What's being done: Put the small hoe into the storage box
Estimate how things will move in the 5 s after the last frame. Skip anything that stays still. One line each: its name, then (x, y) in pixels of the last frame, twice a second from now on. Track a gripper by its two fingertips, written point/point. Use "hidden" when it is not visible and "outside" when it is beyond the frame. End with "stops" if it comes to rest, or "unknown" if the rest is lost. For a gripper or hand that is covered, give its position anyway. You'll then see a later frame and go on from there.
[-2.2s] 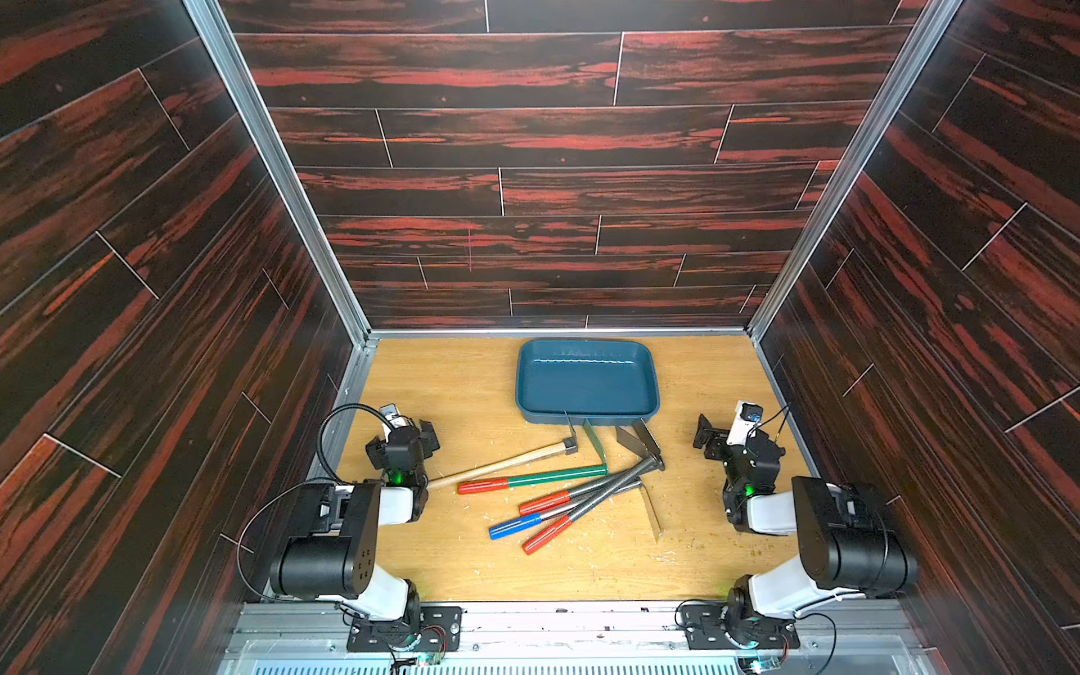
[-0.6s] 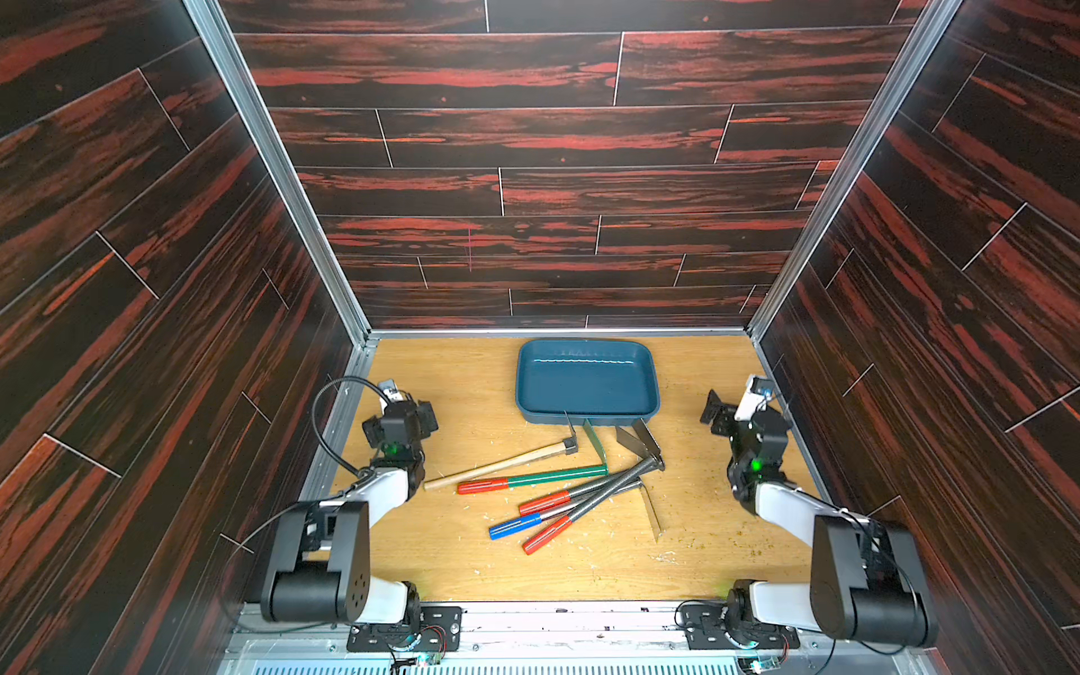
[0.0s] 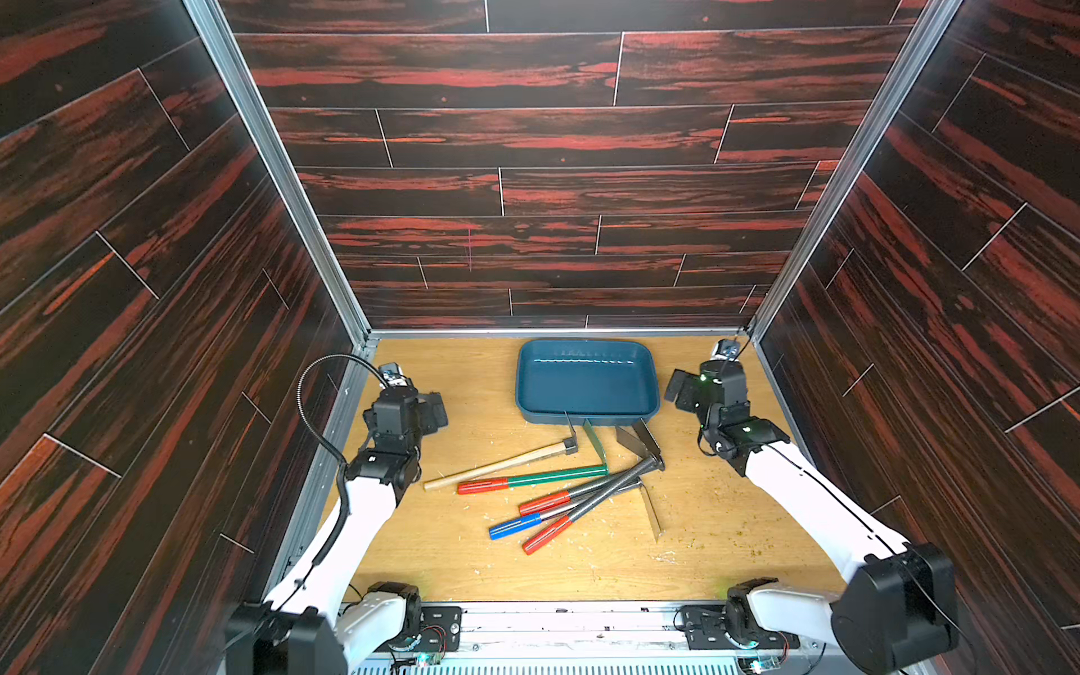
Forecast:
robot's left gripper: (386, 408)/(432, 396) (408, 424)/(455, 419) (422, 444)/(470, 445) (446, 455)/(491, 461) (482, 454)/(524, 465) (486, 454)/(528, 466) (483, 455)/(525, 467) (482, 457)/(524, 469) (482, 459)/(524, 470) (482, 459)/(524, 471) (494, 466)/(534, 482)
robot's right gripper: (678, 373)/(722, 386) (591, 403)/(636, 413) (557, 452)/(600, 466) (568, 485)/(603, 502) (574, 494)/(604, 512) (581, 493)/(602, 507) stops

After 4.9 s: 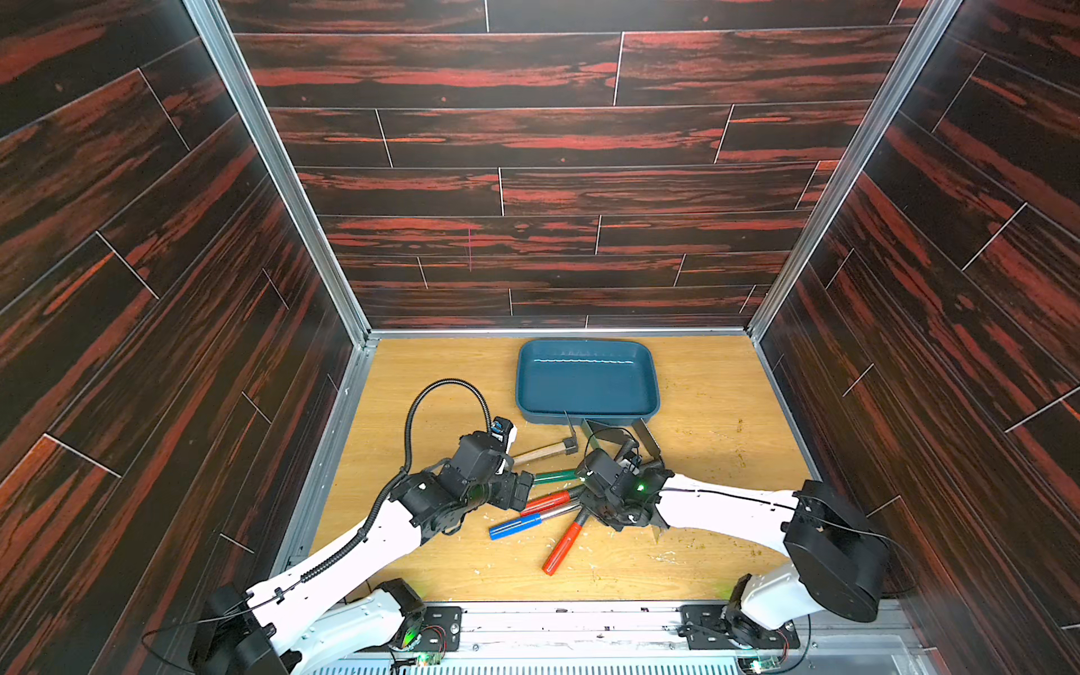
black hoe with red handle: (592, 489) (584, 486) (580, 484) (577, 483) stops
green hoe with red handle: (540, 471) (528, 474) (523, 476) (520, 479) stops
robot's left gripper: (491, 465)/(531, 480) (511, 473)/(548, 489) (528, 503)/(560, 517) (546, 514)/(573, 526) (548, 514)/(572, 524) (546, 516)/(568, 525) (548, 518)/(565, 525) stops
robot's right gripper: (586, 499)/(593, 506) (578, 492)/(585, 498) (573, 492)/(581, 498) (568, 491)/(576, 496) stops

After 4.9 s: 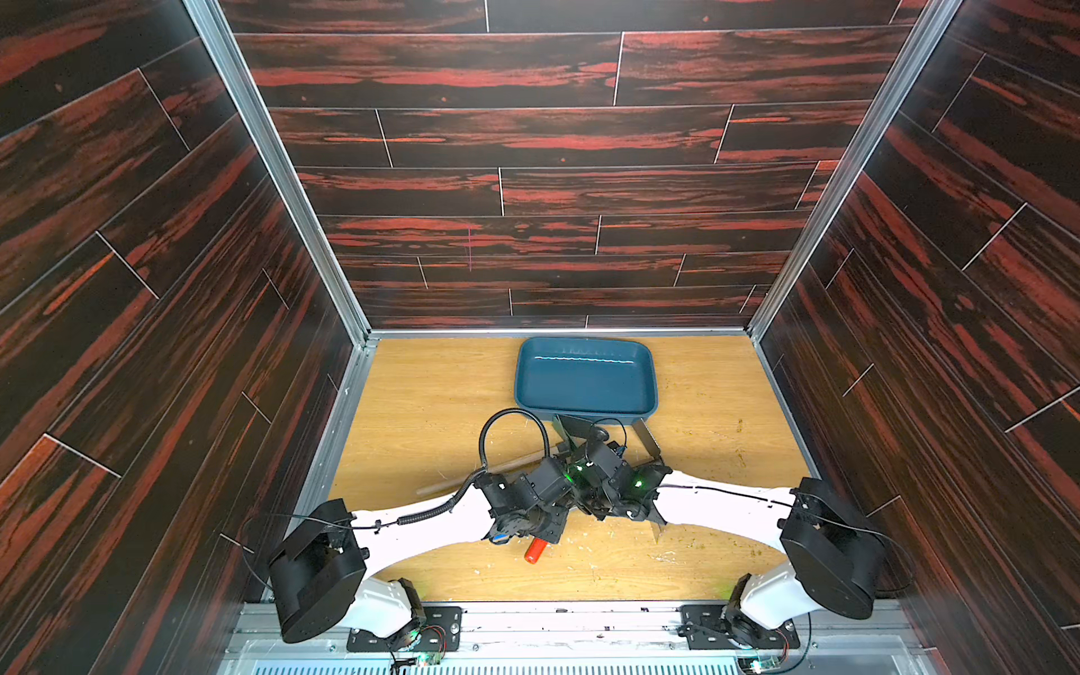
black hoe with red handle: (572, 481) (570, 477) (569, 474) (567, 469) (569, 458) (573, 461) (576, 470) (583, 468) (588, 451) (592, 437) (590, 419)
robot's left gripper: (548, 519)/(560, 524) (542, 512)/(554, 517) (538, 507)/(549, 513) (536, 502)/(547, 510) (540, 485)/(550, 493) (539, 490)/(550, 498) (543, 501)/(554, 510) (549, 500)/(559, 508) (553, 481)/(564, 489) (559, 466)/(569, 475) (557, 443)/(566, 452)
robot's right gripper: (563, 487)/(570, 493) (562, 481)/(574, 491) (569, 475)/(590, 488) (572, 471)/(596, 485) (582, 469)/(606, 484) (588, 470)/(612, 486) (595, 475)/(618, 491) (604, 478)/(628, 494) (618, 478)/(641, 495) (628, 470)/(649, 488) (636, 466)/(658, 485)

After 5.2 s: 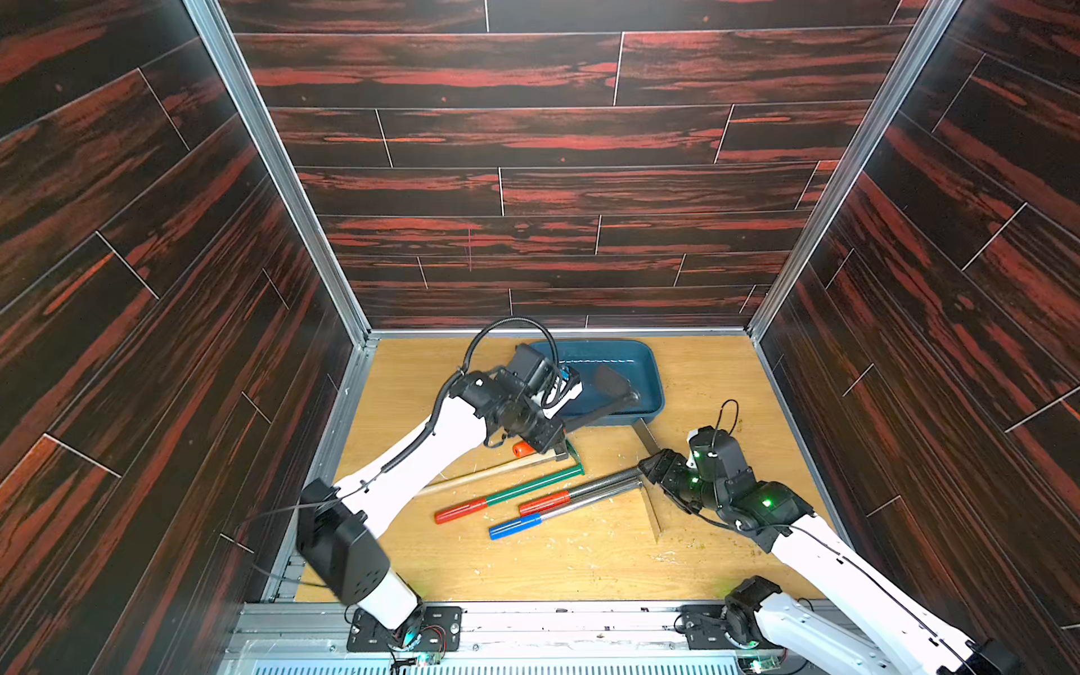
black hoe with red handle: (589, 410) (596, 386) (596, 382) (600, 382) (599, 384) (596, 382) (592, 380) stops
robot's left gripper: (553, 431)/(563, 439) (560, 405)/(568, 411) (561, 396)/(569, 403) (567, 391)/(573, 397) (565, 394)/(571, 401) (562, 392)/(568, 399) (557, 392)/(562, 400) (548, 395)/(555, 405) (542, 391)/(553, 405) (538, 368)/(554, 383) (520, 389)/(541, 401)
robot's right gripper: (640, 464)/(661, 483) (653, 457)/(673, 478) (658, 458)/(676, 478) (656, 458)/(674, 478) (654, 459)/(672, 478) (653, 459)/(671, 478) (653, 459)/(670, 478) (652, 461)/(669, 479) (650, 462)/(668, 480) (637, 462)/(655, 477) (616, 471)/(636, 485)

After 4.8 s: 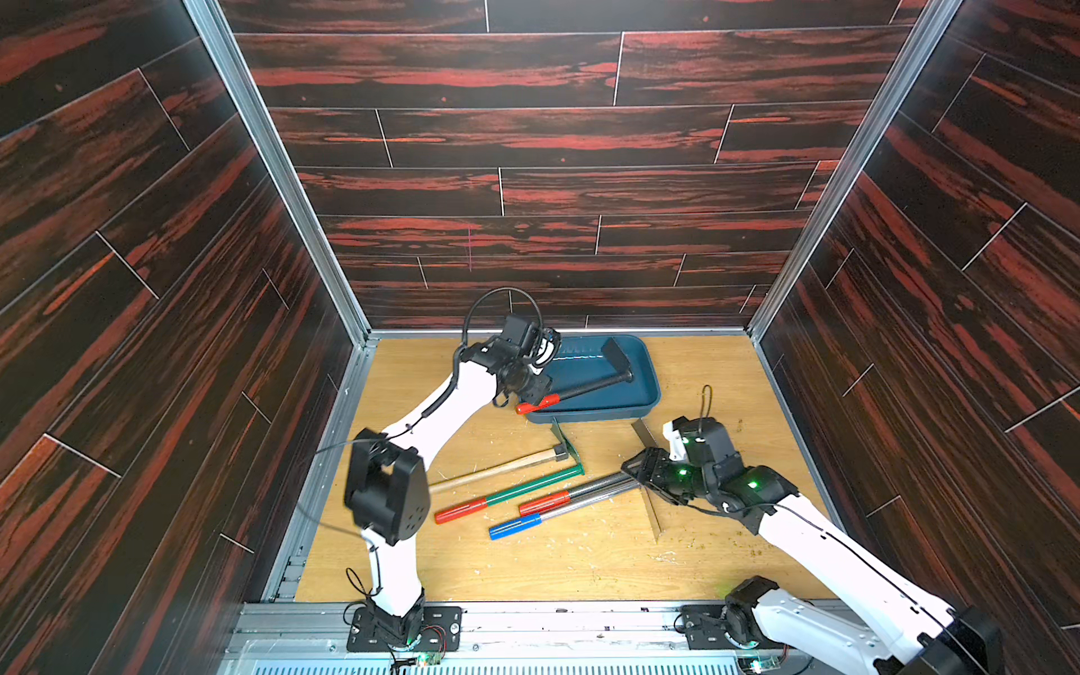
metal hoe with blue handle: (577, 508) (577, 508) (577, 508) (577, 508) (577, 508) (577, 508) (578, 509) (578, 511) (582, 515) (601, 523) (608, 522)
robot's left gripper: (528, 378)/(546, 391) (523, 414)/(543, 428) (533, 466)/(553, 482) (532, 474)/(553, 489) (528, 474)/(549, 489) (528, 475)/(549, 490) (529, 476)/(550, 491) (528, 478)/(548, 493) (526, 479)/(547, 494) (532, 485)/(552, 501) (553, 506)/(572, 524)
robot's right gripper: (623, 466)/(642, 480) (610, 467)/(634, 485) (605, 465)/(632, 483) (608, 470)/(632, 491) (614, 480)/(634, 501) (614, 488)/(632, 507) (611, 485)/(628, 503) (611, 488)/(627, 506) (619, 493)/(629, 504) (640, 492)/(649, 503) (655, 494)/(664, 505)

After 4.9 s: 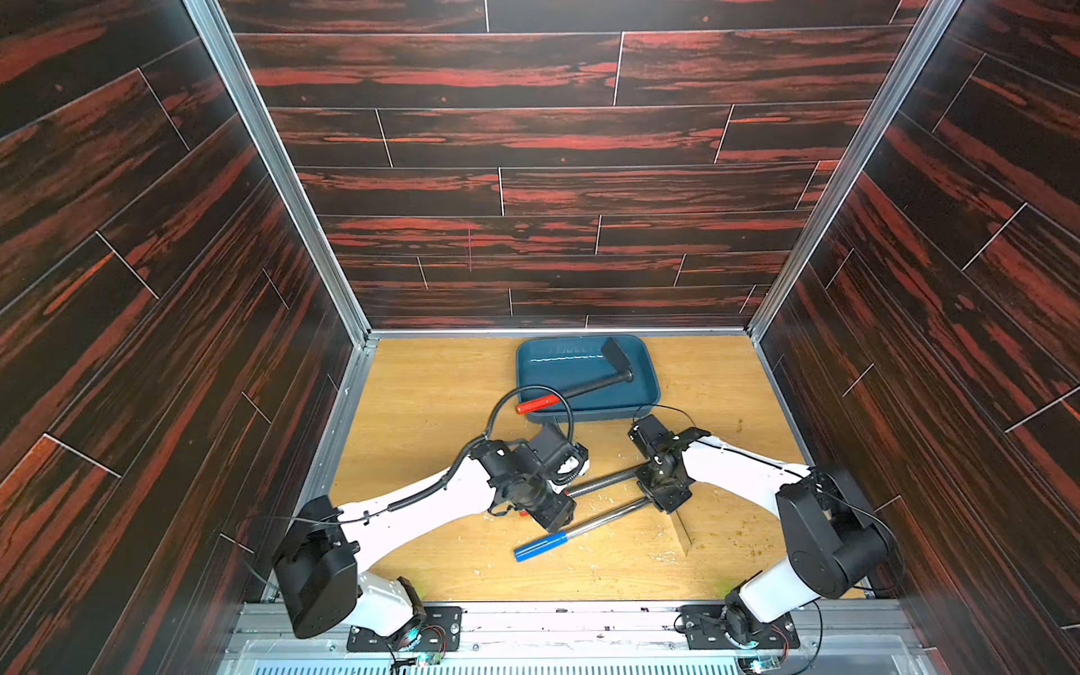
metal hoe with blue handle: (604, 523) (623, 520) (640, 515) (640, 515) (640, 515) (640, 515) (640, 509) (638, 503) (640, 497) (642, 491) (643, 488)
robot's left gripper: (550, 503)/(569, 520) (567, 512)/(586, 532) (584, 513)/(603, 532) (583, 520)/(601, 540) (582, 521)/(598, 540) (586, 520)/(600, 538) (590, 522)/(600, 534) (592, 522)/(600, 532) (595, 508)/(603, 518) (602, 494)/(610, 505) (603, 493)/(610, 503)
robot's right gripper: (651, 494)/(660, 505) (671, 493)/(679, 504) (683, 485)/(696, 501) (678, 462)/(701, 485) (672, 438)/(702, 463) (668, 431)/(699, 455) (667, 430)/(697, 454) (668, 433)/(698, 457) (670, 434)/(700, 458) (673, 435)/(704, 460) (659, 461)/(681, 487)

